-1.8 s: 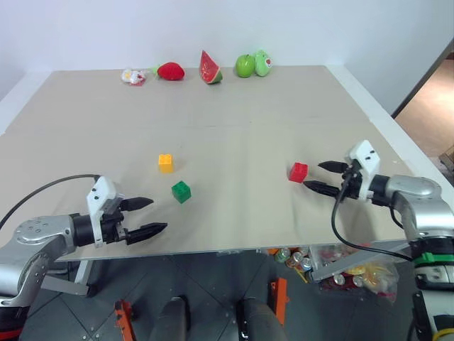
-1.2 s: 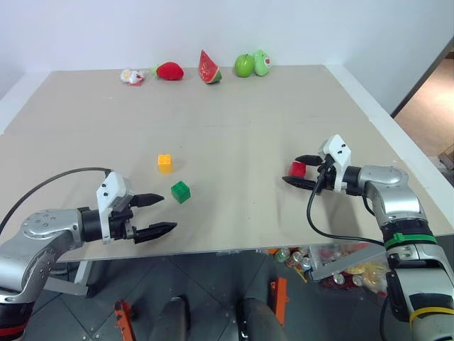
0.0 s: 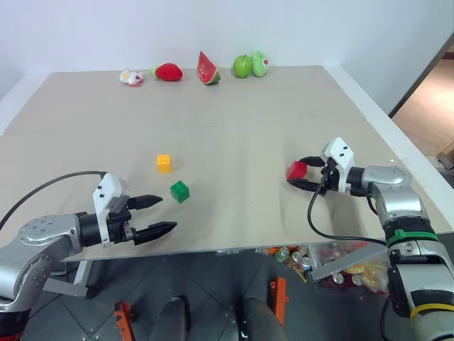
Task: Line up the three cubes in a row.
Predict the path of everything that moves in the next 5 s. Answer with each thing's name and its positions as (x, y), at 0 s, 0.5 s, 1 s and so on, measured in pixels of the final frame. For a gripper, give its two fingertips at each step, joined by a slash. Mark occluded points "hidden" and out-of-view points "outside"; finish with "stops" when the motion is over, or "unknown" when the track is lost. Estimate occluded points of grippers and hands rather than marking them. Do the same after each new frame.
red cube: (297, 171) (296, 171) (293, 176) (291, 192) (288, 196) (279, 197) (275, 200) (275, 200) (274, 200) (276, 201) (278, 201)
green cube: (179, 191) (179, 191) (179, 191) (179, 191) (179, 191) (179, 191) (179, 191) (179, 191) (179, 191) (190, 192) (200, 192)
left gripper: (163, 199)/(177, 223) (164, 198)/(178, 223) (161, 193)/(176, 218) (155, 198)/(168, 222) (154, 204)/(166, 227) (155, 207)/(167, 230) (156, 208)/(168, 232) (155, 204)/(169, 225) (159, 192)/(175, 208) (179, 191)/(190, 205) (199, 189)/(206, 201)
right gripper: (299, 160)/(287, 180) (294, 161)/(282, 181) (292, 166)/(282, 180) (289, 181)/(282, 194) (283, 186)/(279, 200) (274, 187)/(272, 202) (268, 190)/(270, 208) (279, 179)/(282, 205) (296, 148)/(296, 186) (290, 150)/(288, 185) (285, 151)/(280, 184)

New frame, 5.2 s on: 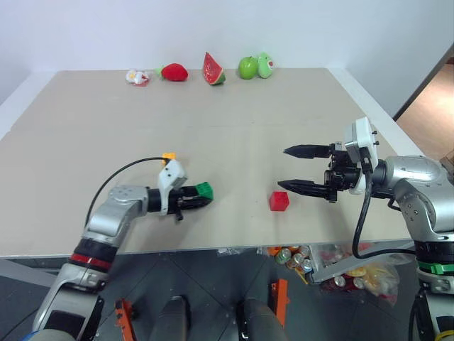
green cube: (204, 193) (242, 199) stops
yellow cube: (169, 162) (167, 162) (167, 162) (166, 162) (165, 163) (167, 162) (166, 162) (167, 161) (173, 161) (179, 162) (195, 177)
left gripper: (207, 189)/(212, 200) (243, 195)/(247, 208) (245, 198)/(249, 211) (241, 195)/(245, 209) (217, 187)/(223, 211) (164, 189)/(177, 209) (147, 171)/(166, 182) (161, 162)/(180, 170) (171, 162)/(185, 168) (179, 161)/(189, 170) (195, 175)/(203, 186)
right gripper: (283, 151)/(277, 183) (324, 178)/(314, 201) (325, 175)/(313, 198) (320, 169)/(308, 192) (319, 167)/(307, 190) (272, 145)/(266, 177) (251, 148)/(247, 179) (253, 149)/(248, 179) (254, 148)/(248, 179) (255, 148)/(248, 178) (269, 153)/(263, 183)

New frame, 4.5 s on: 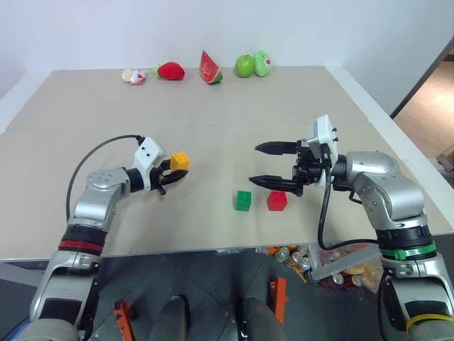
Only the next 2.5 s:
yellow cube: (179, 162) (195, 177) (211, 192) (206, 194) (206, 198) (199, 198)
left gripper: (179, 161)/(189, 170) (195, 175)/(203, 186) (211, 190)/(217, 202) (206, 192)/(212, 205) (206, 195)/(212, 210) (204, 187)/(209, 215)
right gripper: (255, 148)/(248, 178) (269, 153)/(263, 183) (284, 159)/(277, 188) (294, 158)/(285, 187) (294, 154)/(284, 184) (294, 153)/(285, 183)

